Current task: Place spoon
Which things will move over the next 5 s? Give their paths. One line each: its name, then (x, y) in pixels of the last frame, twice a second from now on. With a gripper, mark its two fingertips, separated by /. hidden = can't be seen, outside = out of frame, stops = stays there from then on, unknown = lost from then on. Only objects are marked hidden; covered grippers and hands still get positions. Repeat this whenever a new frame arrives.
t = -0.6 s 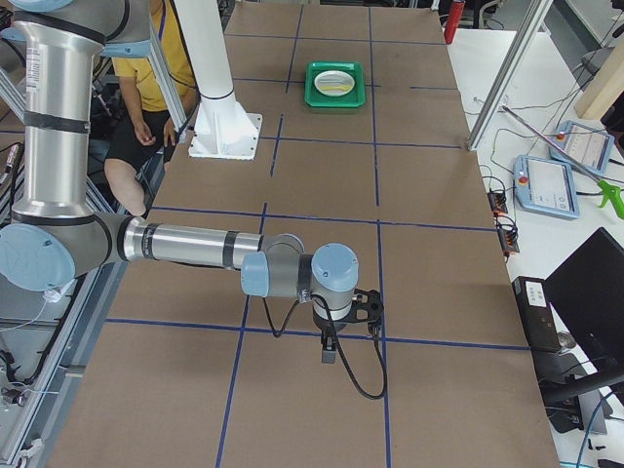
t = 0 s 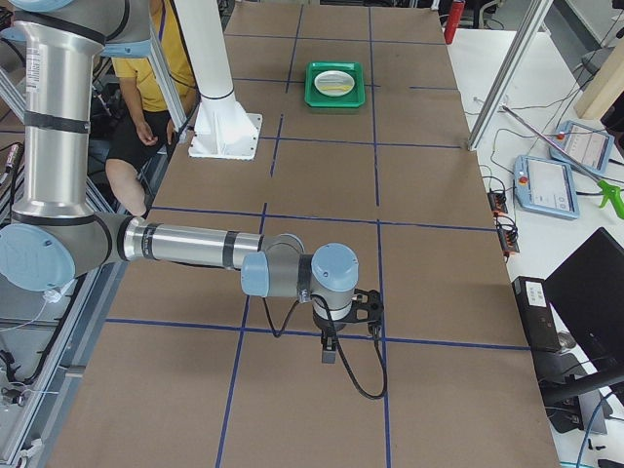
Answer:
right gripper: outside outside outside (347, 65)/(347, 61) (342, 82)/(342, 78) (340, 90)/(340, 86) stops

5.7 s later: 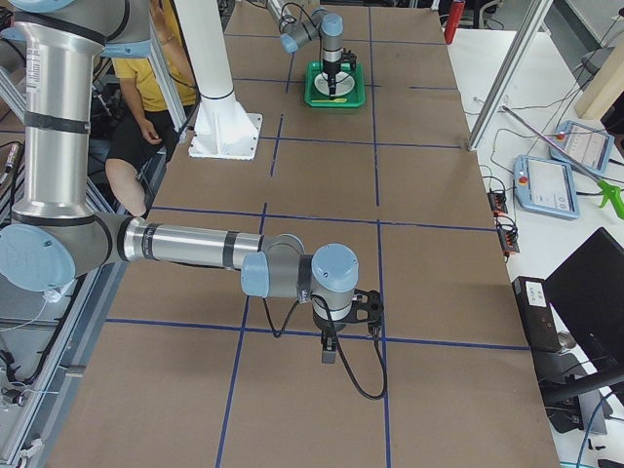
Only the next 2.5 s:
right gripper: (332, 97)/(332, 93) (340, 63)/(340, 60) (348, 30)/(348, 27) outside outside outside

